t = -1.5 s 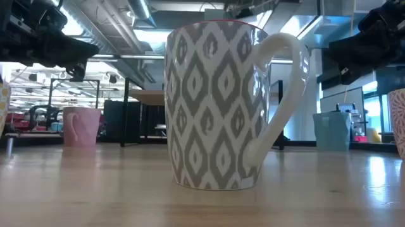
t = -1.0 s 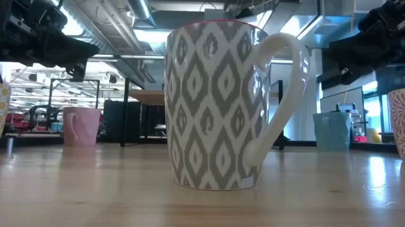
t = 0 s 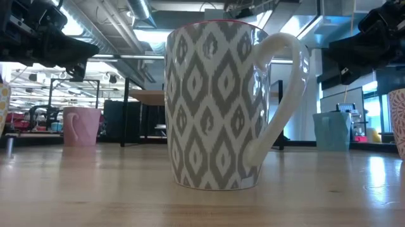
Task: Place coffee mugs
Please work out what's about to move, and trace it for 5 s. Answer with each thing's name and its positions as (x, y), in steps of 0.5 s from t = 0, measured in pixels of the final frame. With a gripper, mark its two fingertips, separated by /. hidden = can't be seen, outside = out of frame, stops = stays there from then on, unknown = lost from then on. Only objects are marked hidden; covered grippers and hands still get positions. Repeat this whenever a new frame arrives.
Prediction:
robot's left gripper: (97, 50)/(97, 50) (100, 51)/(100, 51) (106, 41)/(106, 41) (107, 25)/(107, 25) (108, 28)/(108, 28) (109, 31)/(109, 31) (108, 28)/(108, 28) (108, 29)/(108, 29) (109, 30)/(109, 30) (109, 32)/(109, 32) (109, 34)/(109, 34)
robot's right gripper: (328, 50)/(324, 55) (324, 45)/(321, 51) (315, 44)/(314, 51) (311, 31)/(310, 38) (271, 16)/(271, 23) (245, 14)/(246, 29) (249, 14)/(247, 39) (233, 55)/(236, 78) (210, 97)/(217, 111) (192, 116)/(203, 124) (182, 115)/(189, 119)

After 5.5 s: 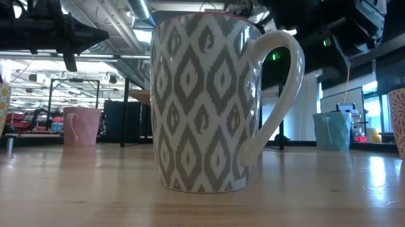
robot's left gripper: (109, 35)/(109, 35) (109, 34)/(109, 34) (109, 35)/(109, 35) (109, 37)/(109, 37) (108, 47)/(108, 47) (107, 50)/(107, 50) stops
robot's right gripper: (184, 101)/(184, 102) (195, 45)/(195, 46) outside/(223, 0) (234, 15)/(234, 15) (243, 40)/(243, 40) (241, 59)/(241, 59) (242, 73)/(242, 73) (244, 78)/(244, 78) (248, 83)/(247, 83) (251, 79)/(250, 79) (264, 77)/(264, 77)

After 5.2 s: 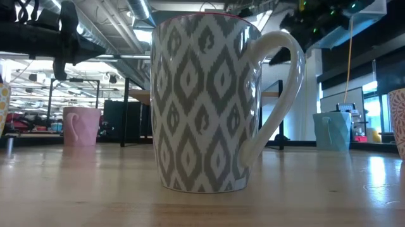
gray and white diamond-patterned mug: (215, 102) (215, 102) (215, 102) (215, 102) (215, 102) (214, 96) (214, 71) (214, 46) (215, 32) (219, 38) (215, 42)
robot's left gripper: (106, 50)/(106, 50) (107, 40)/(107, 40) (112, 42)/(112, 42) (111, 39)/(111, 39) (111, 39)/(111, 39) (111, 40)/(111, 40) (111, 41)/(111, 41) (111, 41)/(111, 41) (112, 41)/(112, 41) (112, 39)/(112, 39) (110, 35)/(110, 28)
robot's right gripper: (269, 61)/(268, 63) (276, 18)/(271, 26) outside/(280, 14) (305, 23)/(291, 43) (330, 54)/(298, 78) (290, 46)/(259, 79) (243, 68)/(238, 73) (210, 16)/(209, 17) outside (211, 20)/(211, 21) (216, 16)/(216, 16)

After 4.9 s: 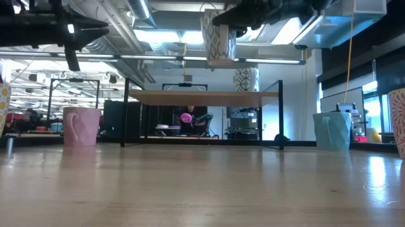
gray and white diamond-patterned mug: (219, 37) (202, 62) (191, 95) (188, 112) (186, 119) (178, 122) stops
robot's left gripper: (109, 30)/(109, 25) (112, 40)/(111, 29) (113, 42)/(111, 32) (112, 41)/(110, 30) (112, 44)/(110, 33) (112, 48)/(111, 38) (112, 47)/(110, 37) (135, 59)/(135, 49) (148, 116)/(152, 111) (155, 117)/(161, 114) (143, 94)/(147, 86)
robot's right gripper: (215, 18)/(214, 18) (195, 43)/(195, 44) (176, 77)/(176, 78) (175, 97)/(175, 97) (170, 107)/(170, 107) (176, 117)/(177, 121) (225, 100)/(222, 105) (224, 99)/(225, 101) (209, 112)/(211, 113) (206, 107)/(206, 110) (211, 104)/(208, 110)

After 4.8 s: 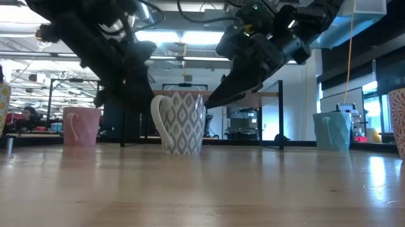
gray and white diamond-patterned mug: (180, 122) (180, 122) (180, 122) (180, 122) (181, 122) (180, 122) (199, 100) (222, 53) (230, 34) (223, 50) (218, 67)
robot's left gripper: (152, 113)/(158, 108) (149, 75)/(152, 66) (161, 71)/(166, 66) (154, 95)/(166, 89) (161, 115)/(172, 114) (163, 123)/(169, 123) (177, 111)/(181, 110) (217, 37)/(221, 35) (220, 23)/(223, 21) (224, 48)/(227, 48) (217, 66)/(221, 66)
robot's right gripper: (209, 101)/(206, 107) (211, 104)/(208, 110) (211, 105)/(209, 110) (212, 105)/(210, 112) (211, 107)/(210, 113) (211, 107)/(210, 113) (222, 88)/(219, 95) (272, 13)/(267, 24) (300, 8)/(297, 18) (304, 14)/(301, 22) (304, 14)/(301, 22)

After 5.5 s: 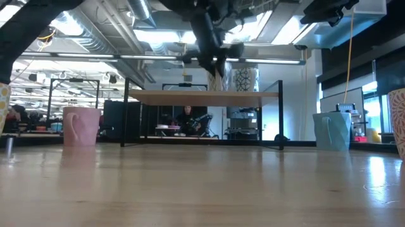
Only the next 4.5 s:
robot's left gripper: (220, 77)/(223, 77) (221, 80)/(225, 80) (222, 80)/(228, 80) (224, 74)/(230, 74) (226, 66)/(233, 65) (227, 33)/(233, 31) (222, 1)/outside outside (139, 9)/(137, 2) (140, 16)/(139, 10)
robot's right gripper: (303, 14)/(301, 23) (303, 15)/(301, 23) (303, 15)/(301, 23) (303, 15)/(301, 23) (303, 15)/(301, 23) (303, 12)/(300, 21) (298, 10)/(295, 27) (280, 16)/(279, 37) outside/(282, 7) outside/(342, 6)

